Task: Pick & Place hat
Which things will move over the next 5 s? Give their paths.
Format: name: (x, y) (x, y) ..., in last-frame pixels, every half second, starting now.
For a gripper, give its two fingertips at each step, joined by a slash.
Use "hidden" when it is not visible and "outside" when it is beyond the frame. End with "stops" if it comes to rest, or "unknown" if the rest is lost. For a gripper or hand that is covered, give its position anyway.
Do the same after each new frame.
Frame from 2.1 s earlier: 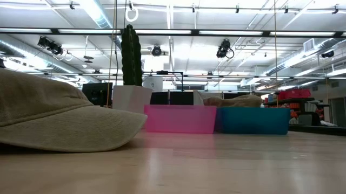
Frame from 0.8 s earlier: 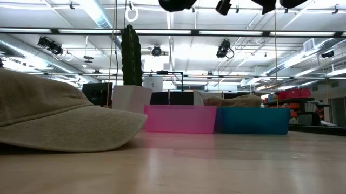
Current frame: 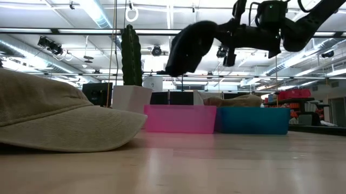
black baseball cap: (190, 47) (189, 45) (187, 42) (186, 39) (186, 37) (187, 38) (184, 43) (181, 55) (180, 71) (175, 94) (176, 105)
robot's left gripper: outside outside outside (179, 4)/(183, 9) (180, 10)/(182, 13) (178, 11)/(178, 11) (174, 14)/(174, 14) (172, 19)/(172, 19) (171, 38)/(171, 38) (172, 65)/(172, 66) (177, 80)/(177, 81)
robot's right gripper: (205, 29)/(205, 29) (199, 40)/(199, 40) (201, 32)/(200, 32) (202, 27)/(202, 28) (202, 24)/(202, 24) (203, 22)/(202, 24) (212, 0)/(204, 15) outside/(215, 1) outside/(225, 4) outside/(224, 7) outside/(224, 8)

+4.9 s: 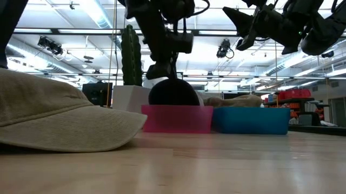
black baseball cap: (175, 103) (177, 110) (182, 117) stops
tan baseball cap: (57, 113) (57, 113) (57, 113) (57, 113) (57, 113) (57, 113) (57, 113) (57, 113) (56, 114) (53, 117) (58, 103)
pink plastic bin: (177, 119) (181, 119) (184, 119) stops
robot's left gripper: (176, 79)/(176, 80) (177, 90)/(177, 91) (182, 101)/(182, 103) (177, 101)/(184, 103) (172, 43)/(179, 34) (102, 25)/(109, 14) (63, 29)/(79, 21) (13, 59)/(37, 57) outside/(21, 91) outside/(7, 94) (31, 73)/(31, 73)
robot's right gripper: outside/(224, 8) outside/(222, 11) outside/(222, 9) outside/(223, 8) outside/(224, 3) outside/(223, 12) outside/(223, 15) outside/(225, 14) outside/(225, 15) outside/(222, 18) outside/(222, 19)

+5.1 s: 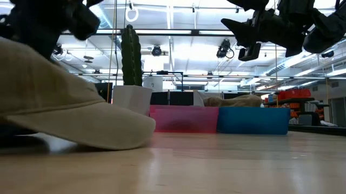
tan baseball cap: (59, 100) (77, 56) (133, 23) (161, 8) hidden hidden hidden hidden hidden hidden hidden
robot's left gripper: (39, 63)/(39, 63) (91, 8)/(91, 7) outside outside outside outside outside outside outside outside outside
robot's right gripper: outside/(222, 19) outside/(226, 12) outside outside outside/(226, 5) outside outside outside outside outside outside

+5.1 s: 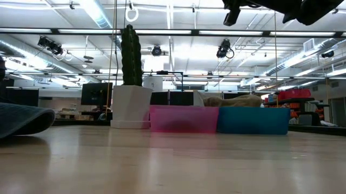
tan baseball cap: hidden (192, 1) (190, 1) (221, 15) (245, 29) (244, 40) (242, 51) (242, 69) (242, 90) (242, 98) (240, 101)
robot's right gripper: outside outside outside outside (253, 5)/(253, 5) (245, 29)/(245, 30) (245, 35)/(246, 35) (246, 48)/(246, 48) (250, 76)/(250, 76) (243, 87)/(243, 87) (240, 95)/(241, 95)

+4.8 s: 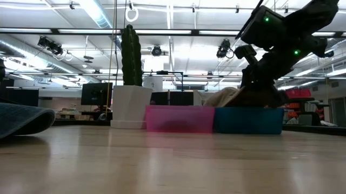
robot's right gripper: (241, 90)/(241, 91) (238, 99)/(243, 105) (228, 86)/(241, 105) (234, 76)/(250, 93) (240, 59)/(250, 72) (258, 60)/(259, 61) (272, 44)/(272, 44) (273, 62)/(273, 62) (275, 79)/(264, 73) (272, 95)/(258, 82) (265, 89)/(261, 85)

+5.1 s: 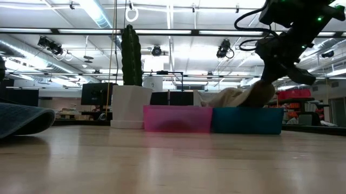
tan baseball cap: (242, 97) (240, 93) (238, 89) (237, 94) (239, 104) (239, 107) (238, 106) (239, 106) (241, 107) stops
blue plastic bin: (247, 121) (247, 121) (247, 121) (247, 121) (247, 121) (247, 121) (248, 120) (250, 120) (252, 121) stops
robot's left gripper: outside outside outside outside outside outside outside outside (149, 2)/outside (94, 3)/outside outside
robot's right gripper: (263, 86)/(262, 85) (259, 52)/(259, 52) (256, 65)/(256, 65) (250, 77)/(250, 77) (253, 95)/(253, 95) (262, 105)/(262, 105) (265, 114)/(264, 110) (268, 108)/(263, 103) (258, 64)/(261, 64) (247, 34)/(247, 36) (230, 34)/(231, 40)

